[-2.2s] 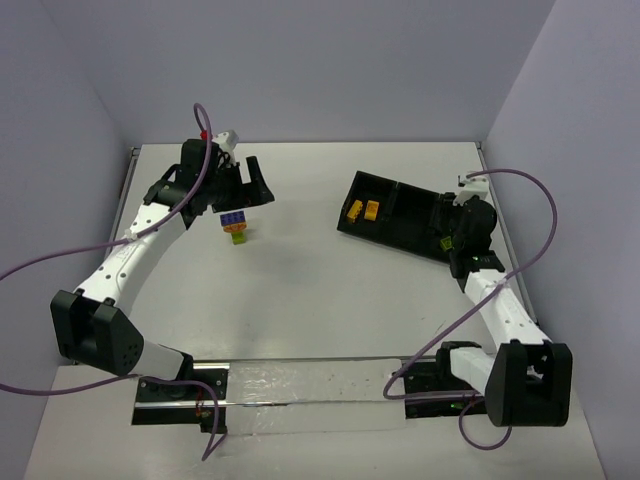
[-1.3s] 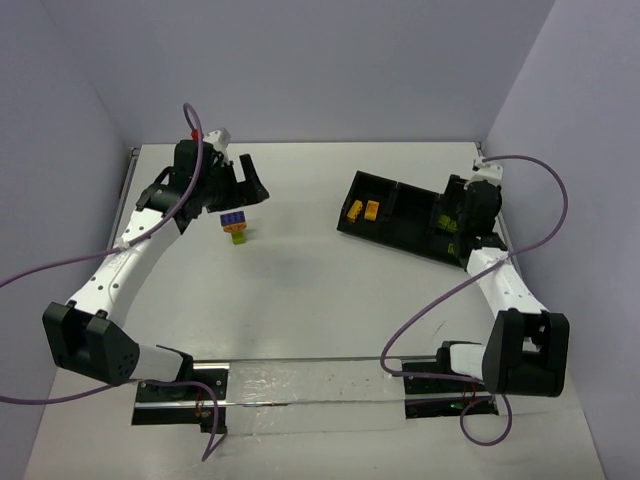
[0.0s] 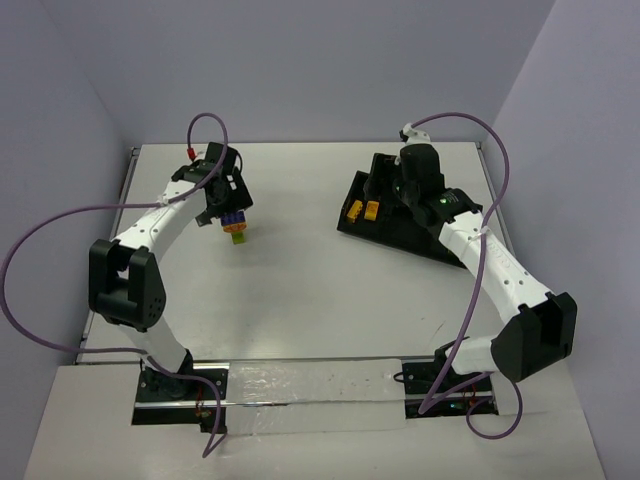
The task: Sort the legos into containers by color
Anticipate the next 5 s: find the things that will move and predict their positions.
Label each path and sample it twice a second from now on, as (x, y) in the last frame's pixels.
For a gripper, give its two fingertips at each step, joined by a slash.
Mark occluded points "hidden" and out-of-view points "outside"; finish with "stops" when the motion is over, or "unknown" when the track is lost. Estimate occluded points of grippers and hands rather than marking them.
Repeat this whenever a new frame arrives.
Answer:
purple lego brick: (233, 218) (233, 218) (233, 218) (236, 216) (254, 199) (273, 199) (276, 202) (274, 201) (273, 201) (268, 198) (255, 206)
round orange lego piece: (235, 227) (235, 227) (235, 227) (238, 224) (260, 204) (279, 206) (282, 209) (281, 209) (285, 211) (290, 227) (297, 242)
small lime green lego brick: (237, 234) (237, 234) (237, 234) (241, 231) (266, 207) (289, 210) (292, 213) (289, 216) (294, 219) (300, 237) (306, 251)
long lime green lego brick: (238, 239) (238, 239) (238, 239) (243, 235) (270, 210) (295, 214) (298, 218) (295, 221) (300, 225) (305, 242) (311, 256)
robot's left gripper: (212, 222)/(243, 209) (215, 225)/(247, 217) (219, 224)/(247, 218) (224, 222)/(247, 217) (245, 202)/(266, 196) (266, 202)/(282, 199) (268, 206)/(283, 203) (266, 204)/(281, 202) (266, 205)/(281, 203) (260, 203)/(277, 200) (242, 214)/(263, 207)
robot's right gripper: (365, 186)/(392, 189) (363, 187)/(390, 190) (362, 188)/(389, 190) (362, 190)/(389, 192) (344, 217)/(362, 206) (311, 233)/(325, 208) (287, 230)/(299, 203) (278, 216)/(285, 203) (285, 219)/(291, 208) (294, 236)/(300, 226) (300, 250)/(307, 242)

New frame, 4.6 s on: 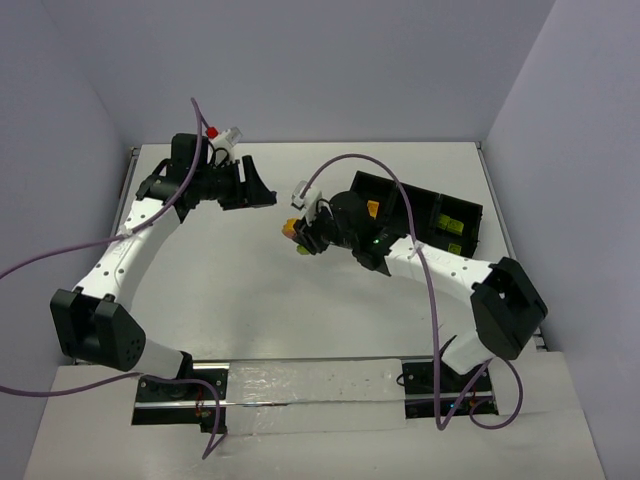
purple lego brick: (267, 198) (253, 207) (253, 212) (260, 214) hidden hidden hidden (360, 274) stops
round orange lego piece: (291, 229) (298, 244) (299, 248) (298, 246) (298, 246) hidden hidden hidden hidden hidden (298, 246)
small lime green lego brick: (301, 239) (306, 253) (308, 256) (307, 252) (307, 252) hidden hidden hidden hidden hidden (307, 252)
long lime green lego brick: (306, 244) (312, 257) stops
robot's left gripper: (257, 203)/(275, 199) (240, 214)/(261, 207) (238, 214)/(259, 206) (258, 220)/(280, 213) (324, 200)/(347, 199) (336, 253)/(358, 259) (338, 270)/(360, 278) (347, 268)/(368, 276) (341, 268)/(368, 281) (299, 233)/(331, 240) (275, 233)/(307, 235)
robot's right gripper: (293, 238)/(300, 228) (300, 251)/(308, 243) (294, 252)/(310, 238) (315, 218)/(335, 207) (399, 210)/(423, 211) (410, 220)/(434, 224) (413, 220)/(437, 224) (420, 224)/(445, 228) (413, 228)/(438, 231) (375, 249)/(396, 245) (349, 277)/(368, 265)

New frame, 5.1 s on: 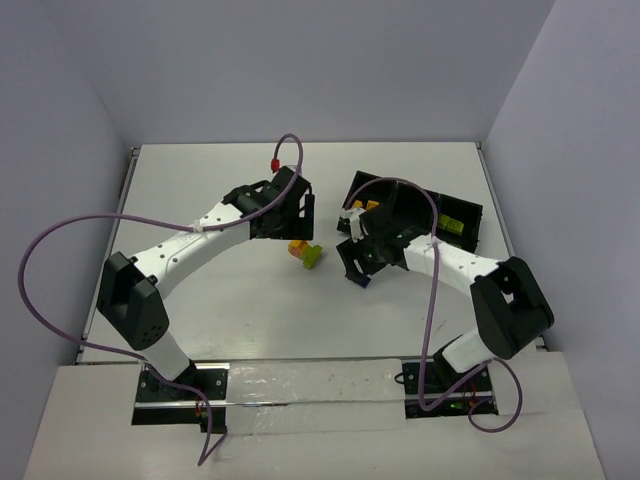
purple lego brick: (358, 278) (358, 278) (358, 277) hidden hidden (415, 205) hidden hidden hidden hidden hidden
robot's left gripper: (274, 234)/(307, 235) (271, 234)/(304, 235) (266, 231)/(299, 232) (262, 228)/(295, 229) (263, 230)/(296, 231) (264, 230)/(297, 231) (280, 240)/(310, 239) (280, 250)/(307, 236) (286, 249)/(306, 232) (292, 250)/(306, 237) (296, 251)/(304, 243)
robot's right gripper: (348, 277)/(367, 265) (350, 287)/(367, 274) (355, 279)/(362, 273) (401, 222)/(412, 221) (410, 206)/(429, 208) (400, 186)/(423, 188) (371, 221)/(394, 219) stops

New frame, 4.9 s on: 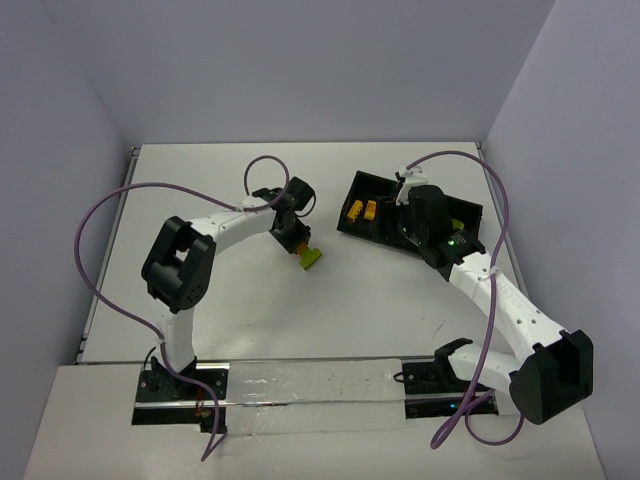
round orange lego piece: (300, 246) (300, 229) (298, 208) (297, 204) (294, 201) (293, 200) (295, 198) (297, 197) (294, 197) (285, 195) (303, 202)
small lime green lego brick: (306, 253) (305, 235) (305, 214) (304, 212) (301, 210) (300, 209) (302, 206) (302, 205) (310, 209) (341, 221) (407, 212)
long lime green lego brick: (311, 259) (309, 240) (311, 220) (310, 219) (307, 217) (306, 216) (307, 213) (308, 213) (316, 217) (347, 226) (412, 215)
robot's left gripper: (296, 251)/(304, 244) (295, 229)/(305, 222) (296, 210)/(304, 201) (295, 210)/(303, 201) (293, 208)/(301, 199) (291, 207)/(299, 198) (292, 205)/(301, 196) (293, 205)/(302, 196) (296, 206)/(304, 197) (281, 202)/(289, 193) (303, 210)/(312, 203)
robot's right gripper: (371, 225)/(393, 222) (362, 230)/(384, 225) (323, 228)/(341, 221) (307, 224)/(324, 219) (305, 219)/(315, 216) (299, 220)/(310, 217) (297, 217)/(312, 213) (300, 212)/(312, 209) (309, 213)/(316, 211) (347, 223)/(357, 221) (411, 212)/(423, 214)

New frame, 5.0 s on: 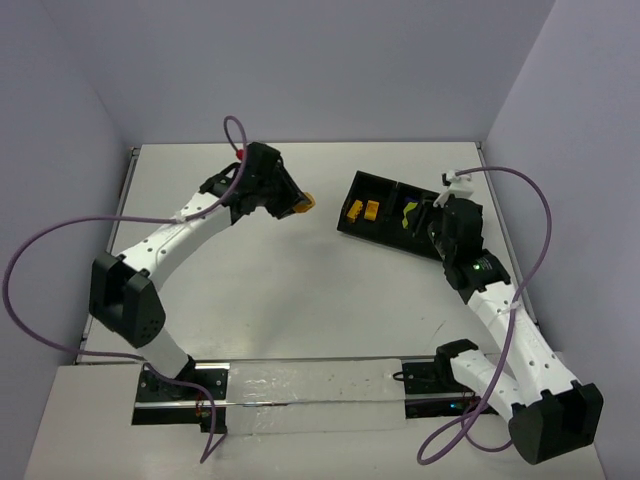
round orange lego piece: (303, 202) (354, 195) (361, 188) (372, 200) stops
small lime green lego brick: (407, 212) (417, 211) (418, 217) (403, 225) (374, 233) (352, 237) (349, 241) (349, 244) (348, 242) (348, 240) (328, 213)
long lime green lego brick: (412, 215) (421, 215) (422, 222) (408, 229) (382, 236) (362, 240) (360, 244) (359, 249) (357, 249) (357, 247) (369, 234)
robot's left gripper: (300, 208)/(309, 201) (349, 199)/(359, 195) (356, 194)/(367, 191) (355, 190)/(378, 185) (312, 192)/(328, 190) (318, 211)/(328, 219) (327, 223)/(333, 233) (343, 238)/(345, 247) (347, 241)/(347, 248) (348, 242)/(348, 246) (321, 207)/(324, 208)
robot's right gripper: (409, 213)/(421, 214) (419, 213)/(431, 214) (420, 219)/(432, 221) (417, 224)/(430, 225) (368, 234)/(376, 231) (358, 238)/(363, 232) (356, 242)/(359, 236) (355, 248)/(356, 241) (352, 249)/(353, 242) (352, 249)/(353, 242) (358, 238)/(364, 232)

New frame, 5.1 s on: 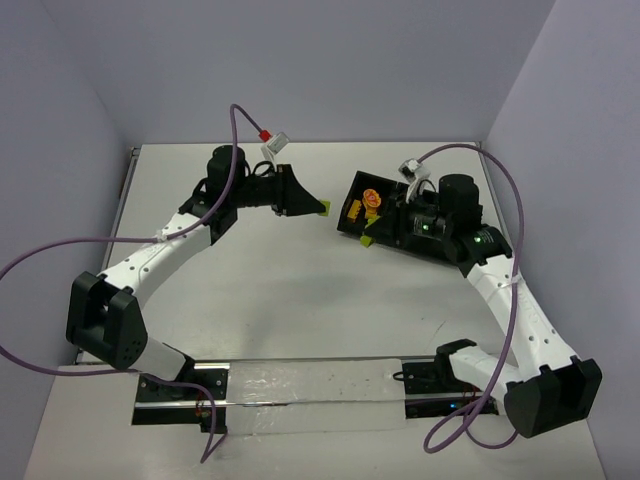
small lime green lego brick: (324, 208) (328, 210) (341, 222) (339, 214) (340, 212) (341, 216) (341, 215) (341, 215) (353, 215) (399, 207) hidden
long lime green lego brick: (371, 232) (437, 218) hidden (450, 236) hidden hidden hidden hidden (450, 236) hidden (449, 241)
robot's left gripper: (320, 206)/(324, 207) (325, 209)/(330, 210) (337, 219)/(343, 219) (332, 210)/(339, 210) (332, 209)/(339, 210) (336, 215)/(343, 214) (337, 214)/(344, 213) (336, 214)/(344, 214) (327, 210)/(348, 209) (289, 187)/(313, 182) (287, 194)/(311, 188)
robot's right gripper: (366, 229)/(373, 225) (447, 206)/(458, 212) (454, 206)/(468, 213) (441, 186)/(459, 193) (358, 215)/(372, 203) (349, 229)/(363, 207) (338, 226)/(350, 202) (336, 221)/(342, 208) (340, 227)/(346, 215) (419, 208)/(431, 205) (459, 210)/(471, 213)

